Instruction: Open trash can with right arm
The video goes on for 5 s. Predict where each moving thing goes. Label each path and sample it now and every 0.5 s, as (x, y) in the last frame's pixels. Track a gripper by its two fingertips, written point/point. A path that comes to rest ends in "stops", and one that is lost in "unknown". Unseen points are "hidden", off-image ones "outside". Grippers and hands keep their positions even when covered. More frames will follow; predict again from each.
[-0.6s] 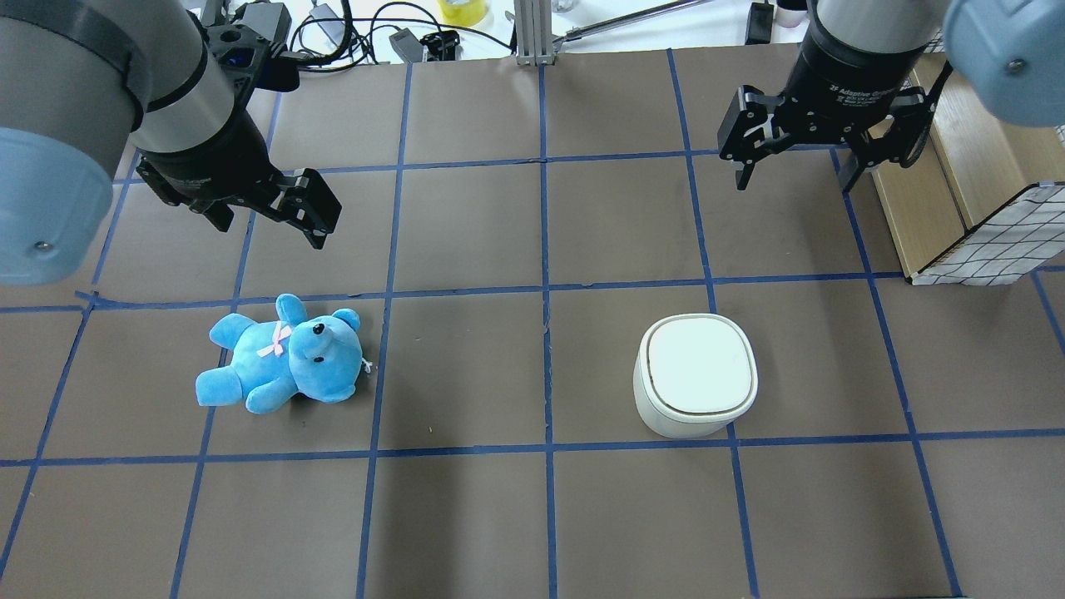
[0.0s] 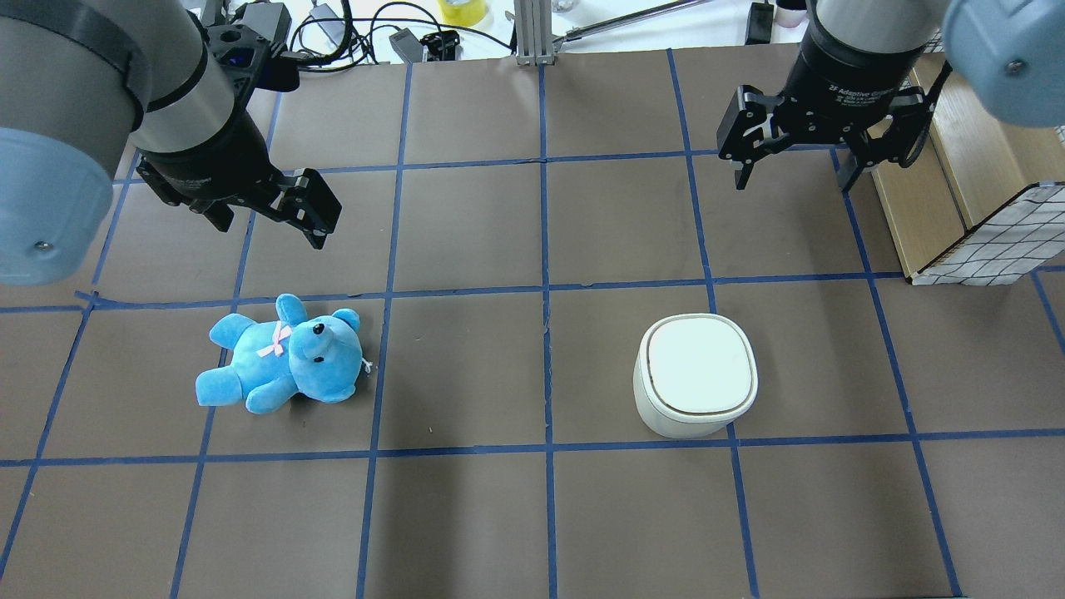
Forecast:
robot's right gripper: (744, 183)/(840, 186) (744, 181)/(839, 184) (746, 183)/(842, 186) (747, 184)/(843, 187) (746, 185)/(842, 188) (745, 186)/(841, 189) (745, 187)/(841, 191) (745, 193)/(836, 196) (757, 218)/(810, 220) (775, 251)/(776, 251) (758, 311)/(759, 311)

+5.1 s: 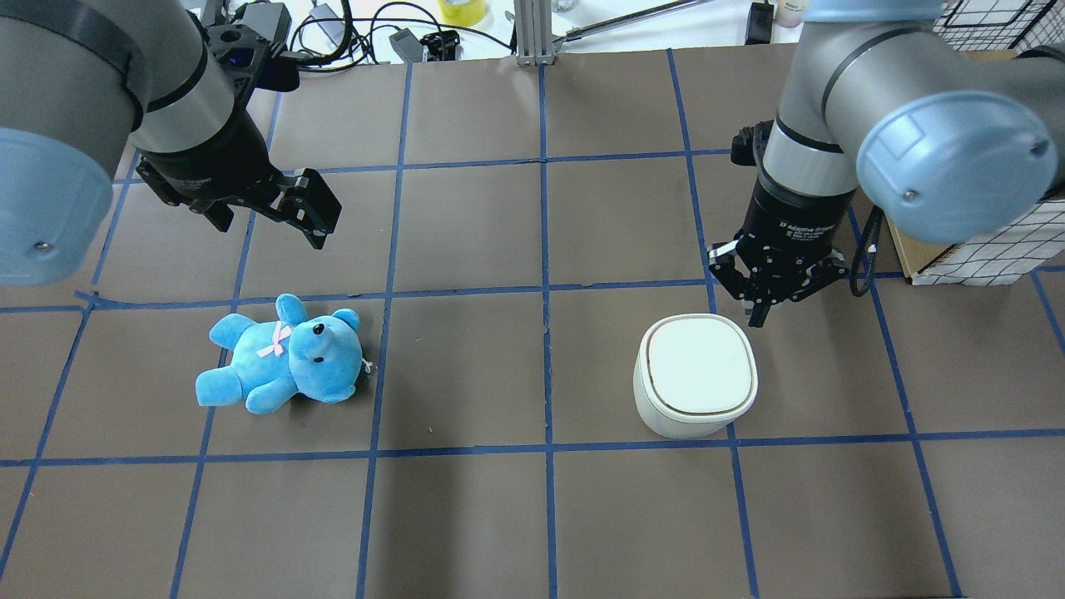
robot's right gripper: (755, 319)/(756, 319) (745, 353)/(745, 353) (740, 367)/(740, 367) (737, 378)/(738, 378) (736, 381)/(736, 381) (735, 384)/(736, 384) (732, 344)/(746, 345) (724, 254)/(807, 261) (731, 178)/(826, 187) (734, 165)/(829, 173) (740, 175)/(836, 182)

